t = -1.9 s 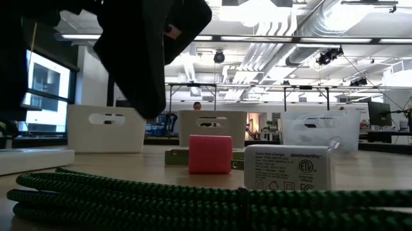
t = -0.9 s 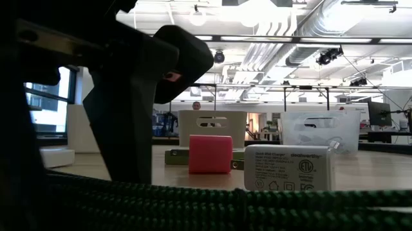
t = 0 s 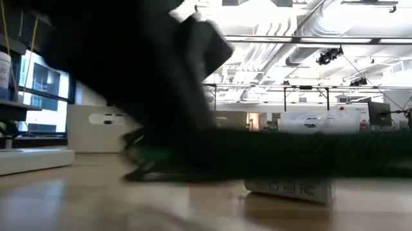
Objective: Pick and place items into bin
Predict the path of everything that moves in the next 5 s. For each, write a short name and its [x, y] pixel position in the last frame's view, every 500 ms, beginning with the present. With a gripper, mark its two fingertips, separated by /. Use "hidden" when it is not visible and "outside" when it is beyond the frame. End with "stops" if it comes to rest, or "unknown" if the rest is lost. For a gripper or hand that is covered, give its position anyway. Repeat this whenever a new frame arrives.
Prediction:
green braided cable bundle: [283, 155] [338, 78] [346, 81] [368, 160] stops
robot's left gripper: [215, 96]/[213, 96] [310, 56]/[311, 55] [314, 70]/[316, 67] [320, 59]/[327, 45] [208, 16]/outside [136, 12]/[122, 7] outside [46, 15]/[33, 10] [53, 16]/[42, 11] [56, 15]/[45, 11] [57, 15]/[47, 11]
robot's right gripper: outside outside outside outside outside [370, 112]/[360, 118] [357, 126]/[346, 129] [364, 160]/[353, 158] [357, 168]/[352, 166] stops

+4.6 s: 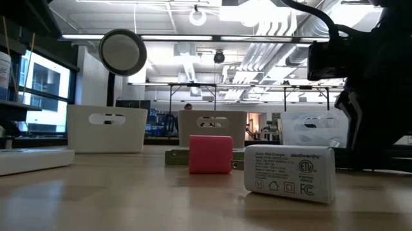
robot's left gripper: [56, 15]/[46, 11] [57, 14]/[47, 11] [57, 14]/[47, 11] [60, 13]/[50, 10] [60, 13]/[50, 10] [65, 12]/[55, 9] [65, 11]/[56, 8] stops
robot's right gripper: [356, 168]/[352, 166] [357, 168]/[353, 167] [357, 160]/[355, 160] [336, 127]/[336, 127] [346, 143]/[340, 142] [344, 143]/[335, 142] [335, 162]/[329, 158] [324, 161]/[320, 157] [339, 166]/[335, 162] [342, 177]/[339, 173] [342, 177]/[342, 176]

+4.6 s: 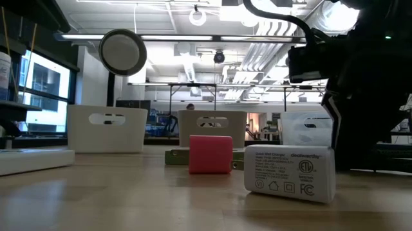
green braided cable bundle: [371, 160] [371, 160] [371, 159] [367, 133] [351, 93] [312, 65] [308, 94] [313, 138] stops
robot's left gripper: [66, 9]/[56, 6] [66, 9]/[56, 6] [66, 9]/[56, 6] [66, 9]/[57, 5] [74, 5]/[65, 2] [79, 2]/[70, 2] [79, 2]/[70, 2] [79, 2]/[70, 3] [81, 1]/[72, 1] outside [162, 16]/[154, 10]
robot's right gripper: [342, 177]/[339, 173] [342, 177]/[342, 176] [345, 178]/[344, 177] [357, 154]/[357, 154] [325, 89]/[326, 90] [280, 60]/[282, 61] [295, 87]/[297, 87] [297, 89]/[301, 90] [286, 82]/[289, 84] [309, 66]/[309, 68] [355, 44]/[351, 47]

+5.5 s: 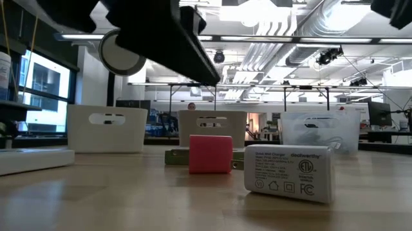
pink wall charger: [210, 154] [210, 154] [210, 154] [210, 154] [208, 155] [209, 155] [209, 154] [222, 144] [256, 85] [241, 59] [203, 76]
robot's left gripper: [219, 55]/[214, 52] [216, 74]/[209, 72] [224, 95]/[214, 93] [219, 122]/[210, 124] [213, 133]/[206, 137] [214, 133]/[207, 137] [214, 133]/[207, 136] [222, 126]/[217, 128] [276, 57]/[279, 51] [244, 45]/[240, 48] [200, 69]/[195, 73]
robot's right gripper: [406, 19]/[397, 27] outside/[409, 37] outside/[411, 44] outside/[402, 43] outside/[402, 43] outside/[402, 43] outside/[402, 43] outside/[402, 43] outside/[402, 43] outside/[401, 42] [410, 27]/[393, 41]

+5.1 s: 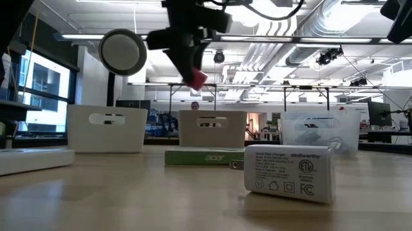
pink wall charger: [196, 79] [164, 61] [131, 72] [111, 87] [113, 99] [113, 100] [113, 103] [114, 106] hidden hidden hidden
robot's left gripper: [196, 69]/[190, 73] [165, 52]/[159, 55] [131, 57]/[125, 60] [112, 78]/[108, 82] [113, 89]/[109, 94] [113, 89]/[109, 94] [112, 89]/[107, 94] [112, 91]/[108, 97] [111, 91]/[102, 100] [138, 59]/[131, 58] outside
robot's right gripper: [409, 27]/[393, 41] [406, 29]/[390, 42] [404, 29]/[388, 42] [387, 33]/[375, 44] [377, 37]/[368, 47] [372, 37]/[364, 47] [372, 37]/[364, 47] [371, 37]/[363, 47] [371, 36]/[363, 46] [365, 35]/[357, 44] [397, 26]/[378, 41]

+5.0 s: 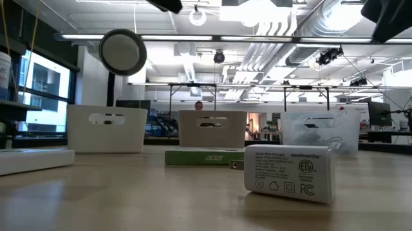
white wall charger: [289, 173] [289, 173] [289, 173] [281, 171] [235, 164] [217, 161] [217, 161] [217, 161] [218, 159] [213, 160] [211, 160]
robot's left gripper: outside [144, 22]/[107, 7] [153, 16]/[121, 0] [163, 18]/[139, 3] [127, 58]/[97, 48] [199, 25]/[180, 18] [241, 67]/[218, 65] [249, 100]/[221, 109] [241, 124]/[217, 129] [232, 128]/[208, 130] [223, 134]/[200, 137]
robot's right gripper: [397, 26]/[378, 41] outside/[384, 115] [374, 151]/[361, 167] [328, 164]/[317, 171] [251, 147]/[255, 155] [308, 107]/[307, 119] [384, 48]/[373, 71] [388, 48]/[376, 72] [389, 47]/[377, 71] [375, 52]/[367, 74] [375, 52]/[366, 74]

